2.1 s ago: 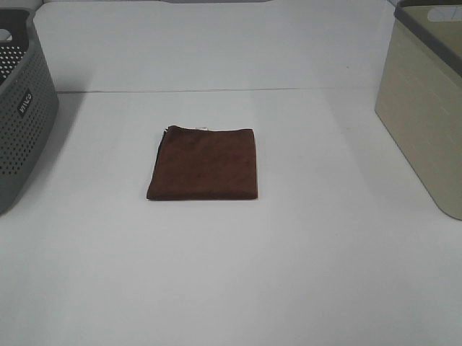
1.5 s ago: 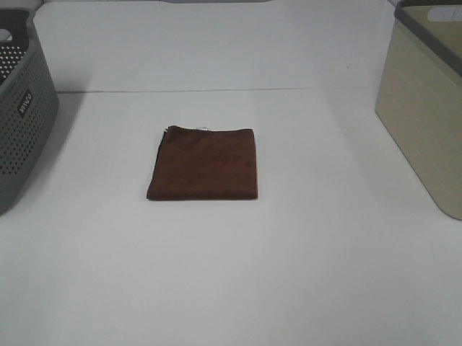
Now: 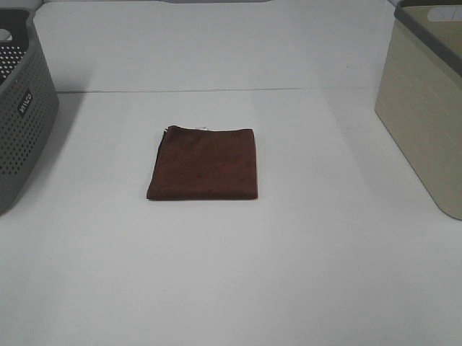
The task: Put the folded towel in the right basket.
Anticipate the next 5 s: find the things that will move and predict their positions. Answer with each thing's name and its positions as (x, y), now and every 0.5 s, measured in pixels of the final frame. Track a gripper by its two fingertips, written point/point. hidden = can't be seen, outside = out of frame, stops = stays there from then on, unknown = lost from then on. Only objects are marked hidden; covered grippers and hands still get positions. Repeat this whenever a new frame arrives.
black robot gripper: outside outside outside outside outside (420, 100)/(461, 108) (342, 102)/(391, 110) (291, 122)/(337, 130) (259, 146)/(297, 155) (242, 153)/(276, 164) (235, 156)/(267, 168)

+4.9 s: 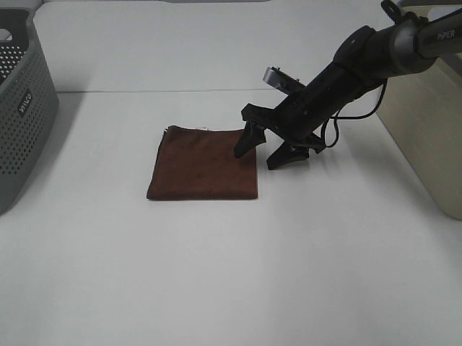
folded brown towel: (204, 164) (202, 164) (197, 164) (243, 136) (303, 85) hidden hidden hidden hidden hidden hidden
black robot gripper: (237, 156)/(269, 168) (228, 156)/(253, 165) (229, 163)/(239, 163) (251, 118)/(255, 115) (306, 56)/(309, 54) outside outside outside outside outside (396, 23)/(399, 22)

